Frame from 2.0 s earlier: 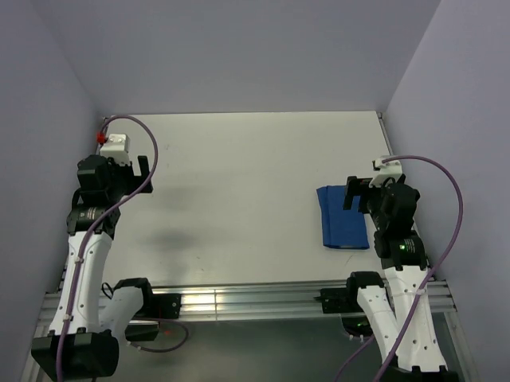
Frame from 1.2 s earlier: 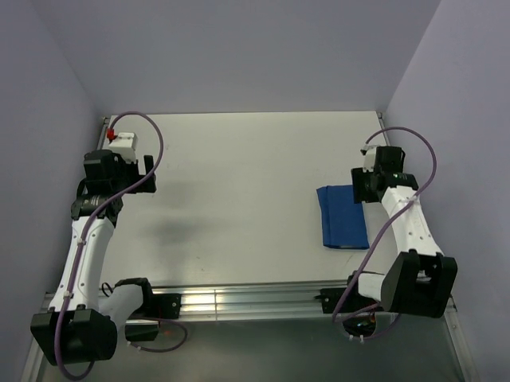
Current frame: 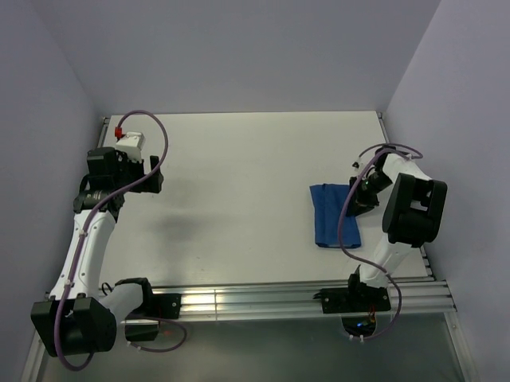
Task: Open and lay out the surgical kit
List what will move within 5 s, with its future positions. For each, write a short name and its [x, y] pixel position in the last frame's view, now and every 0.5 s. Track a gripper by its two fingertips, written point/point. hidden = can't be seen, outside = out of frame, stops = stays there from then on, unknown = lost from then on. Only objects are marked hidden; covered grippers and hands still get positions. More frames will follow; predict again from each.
blue cloth wrap: [335, 216] [303, 210] [271, 210] [246, 207] [237, 203] stops
metal instrument tray: [338, 220] [305, 213] [274, 214] [249, 210] [240, 206] stops
left gripper: [155, 157]/[159, 190] [157, 158]/[161, 190] [159, 155]/[164, 188] [161, 156]/[169, 188] [162, 159]/[175, 187] [146, 156]/[164, 182] [125, 150]/[147, 175] [123, 150]/[147, 174] [123, 150]/[148, 174] [125, 150]/[148, 174] [128, 148]/[149, 172]
right gripper: [348, 215]/[352, 216] [316, 208]/[320, 208] [286, 207]/[290, 207] [260, 202]/[265, 203] [246, 193]/[258, 197] [230, 193]/[246, 193] [213, 195]/[233, 190] [215, 200]/[233, 196] [213, 202]/[229, 198] [224, 197]/[233, 196] [247, 186]/[253, 186]

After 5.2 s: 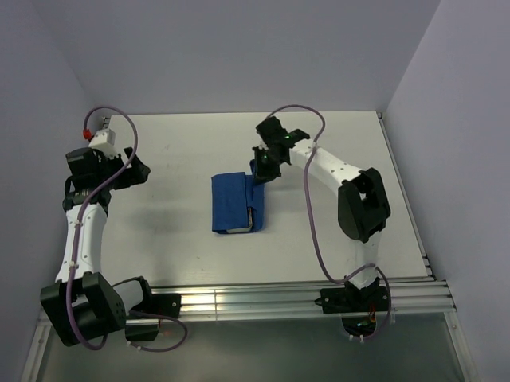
blue cloth wrap: [238, 201] [252, 204] [254, 205] [254, 205] [254, 205] [253, 204] [252, 203] [244, 204] [232, 205] [219, 204] [211, 203]
metal instrument tray: [237, 205] [237, 205] [237, 205] [237, 205] [237, 205] [237, 205] [237, 205] [236, 206] [231, 206] [220, 204] [214, 203]
left gripper: [129, 148]/[149, 172] [185, 146]/[193, 177] [235, 157]/[233, 184] [257, 174]/[251, 193] [258, 181]/[252, 195] [249, 191]/[245, 196] [224, 180]/[220, 185] [197, 184]/[193, 190] [175, 189]/[172, 196] [163, 183]/[159, 189] [156, 179]/[151, 185]
right gripper: [255, 182]/[260, 183] [271, 198]/[292, 199] [285, 195]/[299, 198] [286, 198]/[297, 200] [288, 199]/[295, 201] [288, 199]/[295, 201] [286, 198]/[294, 199] [282, 194]/[295, 196] [277, 192]/[292, 194] [272, 194]/[284, 194] [268, 197]/[277, 197]

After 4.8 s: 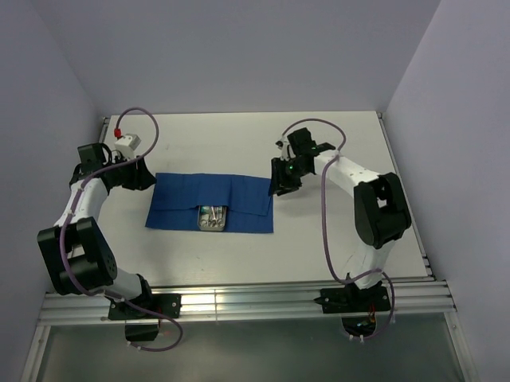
blue cloth wrap: [211, 203] [211, 203] [209, 203] [207, 203] [207, 203] [207, 203] [211, 203] [222, 202] [240, 201] stops
metal instrument tray: [214, 203] [214, 203] [211, 203] [209, 203] [209, 203] [209, 203] [213, 203] [225, 202] [241, 201] stops
left gripper: [155, 178]/[151, 185] [157, 179]/[153, 185] [158, 179]/[153, 186] [158, 181]/[152, 188] [157, 182]/[152, 189] [156, 182]/[151, 188] [156, 183]/[151, 189] [157, 185]/[152, 191] [167, 192]/[157, 201] [182, 193]/[171, 200] [196, 206]/[182, 218]
right gripper: [269, 195]/[278, 195] [267, 200]/[274, 200] [265, 202]/[269, 203] [266, 204]/[269, 204] [261, 211]/[266, 211] [262, 210]/[266, 211] [268, 208]/[271, 209] [279, 206]/[283, 206] [296, 205]/[300, 205] [289, 195]/[297, 194] [284, 201]/[294, 200]

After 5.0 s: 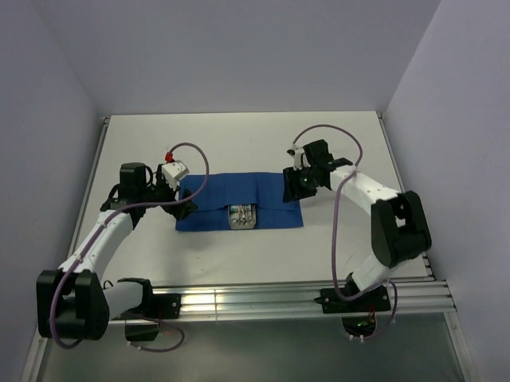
blue cloth wrap: [240, 201] [240, 201] [240, 201] [240, 201] [240, 201] [240, 201] [240, 200] [240, 199] [239, 195] [239, 193] [240, 187]
left gripper: [196, 206]/[182, 218] [196, 210]/[183, 225] [211, 206]/[203, 222] [219, 204]/[214, 221] [224, 203]/[222, 218] [228, 201]/[227, 209] [226, 172]/[224, 177] [227, 165]/[224, 168] [223, 150]/[219, 154] [224, 141]/[220, 146] [215, 119]/[215, 141]
right gripper: [284, 201]/[294, 200] [287, 178]/[300, 196] [287, 186]/[302, 202] [288, 187]/[304, 203] [289, 186]/[306, 203] [290, 186]/[306, 203] [287, 189]/[301, 205] [271, 189]/[283, 201] [266, 186]/[279, 194] [258, 179]/[270, 182] [264, 180]/[274, 182]

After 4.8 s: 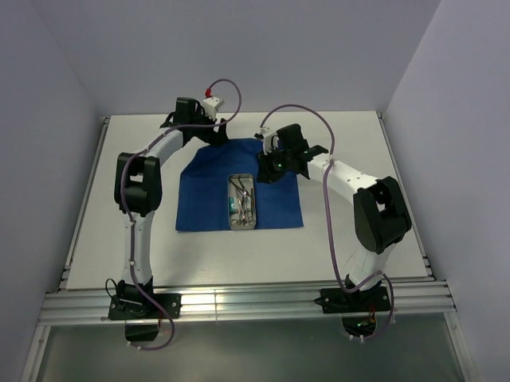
metal instrument tray: [241, 201] [241, 201] [241, 201] [241, 201] [241, 201] [242, 202] [244, 203] [246, 204] [246, 204] [246, 208] [246, 211]
left gripper: [225, 122]/[224, 142] [195, 114]/[199, 138] [186, 148]/[190, 177] [186, 154]/[190, 183] [186, 154]/[190, 183] [186, 155]/[190, 185] [187, 164]/[189, 192] [191, 179]/[189, 199] [193, 190]/[189, 199] [190, 195]/[186, 203] [188, 201]/[184, 207]
right gripper: [258, 181]/[269, 183] [275, 178]/[284, 179] [286, 188]/[295, 185] [297, 210]/[308, 210] [296, 213]/[304, 214] [297, 217]/[302, 216] [299, 218]/[303, 218] [302, 219]/[306, 218] [303, 219]/[306, 218] [303, 222]/[307, 221] [304, 225]/[307, 224]

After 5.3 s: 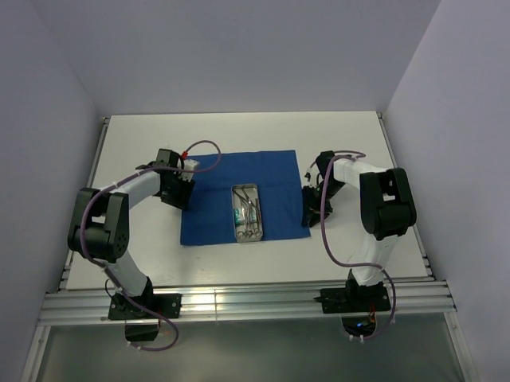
metal instrument tray: [247, 213] [247, 213] [247, 213] [247, 213] [247, 213] [247, 213] [246, 202] [235, 185] [219, 170] [208, 159] [212, 163]
left gripper: [193, 187]/[185, 210] [208, 190]/[202, 209] [225, 196]/[223, 207] [238, 214]/[236, 222] [240, 220]/[237, 225] [238, 217]/[235, 223] [236, 202]/[232, 207] [224, 182]/[219, 185] [206, 163]/[202, 165] [194, 149]/[189, 150] [198, 152]/[192, 153]
right gripper: [302, 226]/[310, 226] [301, 207]/[310, 209] [301, 186]/[309, 188] [301, 185]/[308, 186] [300, 187]/[308, 188] stops

